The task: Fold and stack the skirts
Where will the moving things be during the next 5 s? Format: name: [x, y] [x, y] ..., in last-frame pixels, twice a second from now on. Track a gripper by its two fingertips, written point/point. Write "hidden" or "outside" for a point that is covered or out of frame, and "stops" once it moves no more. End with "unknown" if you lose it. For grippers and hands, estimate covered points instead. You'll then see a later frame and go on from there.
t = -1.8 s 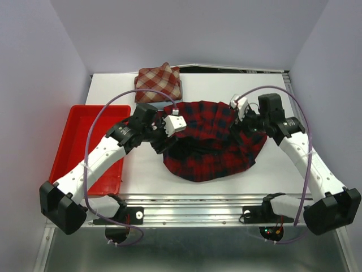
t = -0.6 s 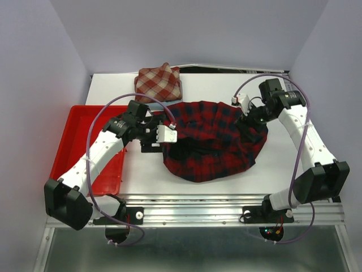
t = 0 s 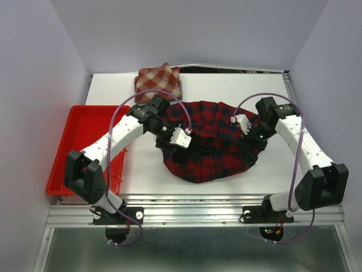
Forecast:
robot's left gripper: [180, 135]/[174, 149] [181, 148]/[179, 152] [174, 136]/[168, 154] [179, 140]/[174, 158] [192, 141]/[192, 148] [185, 123]/[189, 143] [188, 135]/[197, 151] [152, 108]/[167, 120] [154, 114]/[163, 130] [162, 127]/[164, 145] [167, 127]/[168, 144]
robot's right gripper: [244, 163]/[251, 149] [243, 163]/[250, 150] [239, 164]/[246, 152] [242, 157]/[242, 157] [244, 153]/[244, 153] [244, 149]/[244, 149] [244, 145]/[244, 145] [250, 146]/[250, 146] [249, 148]/[249, 148] stops

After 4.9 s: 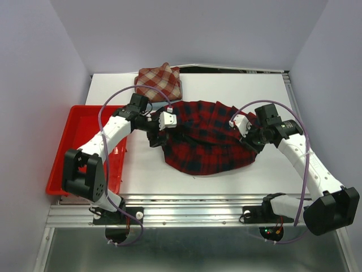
red and navy plaid skirt: [206, 138] [206, 126] [205, 115] [208, 116] [213, 113] [213, 142] [213, 179] [219, 158] [223, 143] [225, 143] [229, 143]
robot's left gripper: [166, 127]/[168, 144] [168, 128]/[168, 128] [159, 89]/[159, 89] [159, 85]/[159, 85] [157, 82]/[157, 82] [142, 123]/[142, 123] [171, 133]/[171, 133] [192, 106]/[192, 106] [177, 86]/[189, 95] [184, 129]/[189, 134] [197, 120]/[200, 123]
robot's right gripper: [247, 148]/[247, 148] [252, 143]/[252, 143] [270, 89]/[270, 89] [273, 88]/[273, 88] [293, 77]/[293, 77] [303, 118]/[303, 118] [274, 137]/[274, 137] [272, 125]/[272, 125] [278, 116]/[290, 112] [264, 127]/[266, 125] [265, 150]/[266, 149]

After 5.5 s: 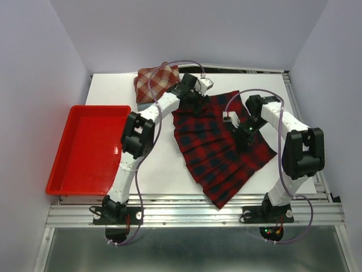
red and navy plaid skirt: [222, 146] [222, 146] [217, 154] [213, 160] stops
robot's left gripper: [192, 102]/[201, 110] [195, 113]/[202, 123] [193, 144]/[198, 152] [195, 129]/[202, 140] [228, 115]/[239, 124] [237, 124]/[253, 132] [232, 127]/[245, 133] [239, 131]/[241, 132] [238, 130]/[247, 134] [228, 109]/[237, 111] [216, 114]/[227, 118]
robot's right gripper: [236, 152]/[237, 151] [242, 134]/[244, 133] [238, 155]/[239, 155] [245, 127]/[248, 126] [251, 138]/[256, 138] [249, 142]/[252, 142] [246, 144]/[247, 144] [246, 144]/[247, 145] [246, 144]/[248, 145] [247, 139]/[251, 140] [239, 135]/[244, 136]

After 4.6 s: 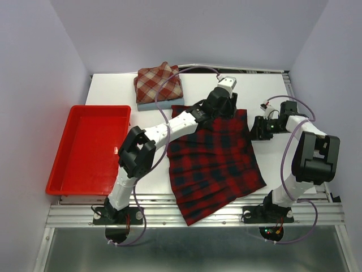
red and navy plaid skirt: [213, 160] [213, 159] [215, 158] [219, 159] [220, 160] [219, 160] [219, 160] [219, 160] [219, 160] [219, 160] [218, 153]
robot's left gripper: [228, 107]/[237, 109] [211, 111]/[222, 115] [195, 102]/[207, 105] [198, 113]/[209, 119] [194, 137]/[201, 143] [199, 118]/[205, 132] [198, 90]/[205, 103] [192, 106]/[198, 116] [193, 107]/[199, 119] [197, 90]/[204, 102] [194, 107]/[198, 116]
robot's right gripper: [246, 138]/[251, 139] [237, 136]/[241, 137] [245, 124]/[245, 124] [245, 139]/[246, 140] [244, 139]/[249, 139] [246, 116]/[261, 113] [239, 115]/[250, 113] [242, 115]/[246, 114] stops

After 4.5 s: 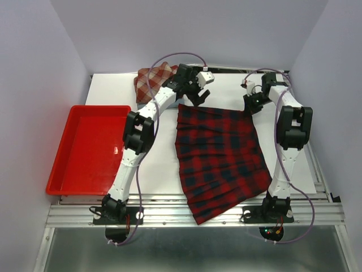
red and navy plaid skirt: [219, 160] [218, 153] [216, 145] [214, 138] [219, 152] [222, 158] [223, 158] [222, 157] [223, 156] stops
robot's left gripper: [197, 90]/[204, 102] [194, 107]/[198, 116] [193, 110]/[193, 110] [190, 81]/[190, 81] [197, 137]/[197, 137] [199, 144]/[199, 144] [204, 94]/[214, 110] [226, 116]/[231, 130] [238, 113]/[238, 113] [237, 102]/[237, 102] [237, 111]/[237, 111]
robot's right gripper: [244, 116]/[244, 116] [245, 115]/[245, 115] [244, 111]/[244, 111] [245, 92]/[245, 92] [246, 125]/[246, 125] [247, 123]/[247, 122] [243, 117]/[244, 116] [242, 116]/[243, 116] [242, 121]/[253, 107] [248, 128]/[259, 120] [249, 128]/[252, 127]

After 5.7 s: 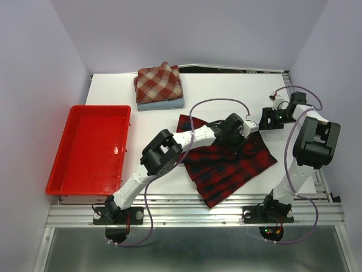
red and navy plaid skirt: [223, 159] [212, 148] [209, 146] [210, 148] [210, 149] [210, 151] [211, 151] [212, 151] [212, 150] stops
robot's left gripper: [242, 153]/[242, 153] [229, 138]/[229, 138] [227, 135]/[227, 135] [230, 131]/[230, 131] [238, 129]/[238, 129] [243, 140]/[243, 140] [246, 140]/[246, 140] [248, 142]/[248, 142] [248, 141]/[248, 141] [249, 142]/[250, 142] [230, 139]/[233, 144]
robot's right gripper: [257, 129]/[266, 128] [261, 147]/[268, 147] [254, 137]/[258, 140] [250, 139]/[251, 140] [249, 142]/[249, 142] [249, 142]/[249, 142] [249, 142]/[249, 142] [248, 138]/[251, 142] [249, 134]/[252, 140] [251, 137]/[251, 137] [251, 137]/[251, 138]

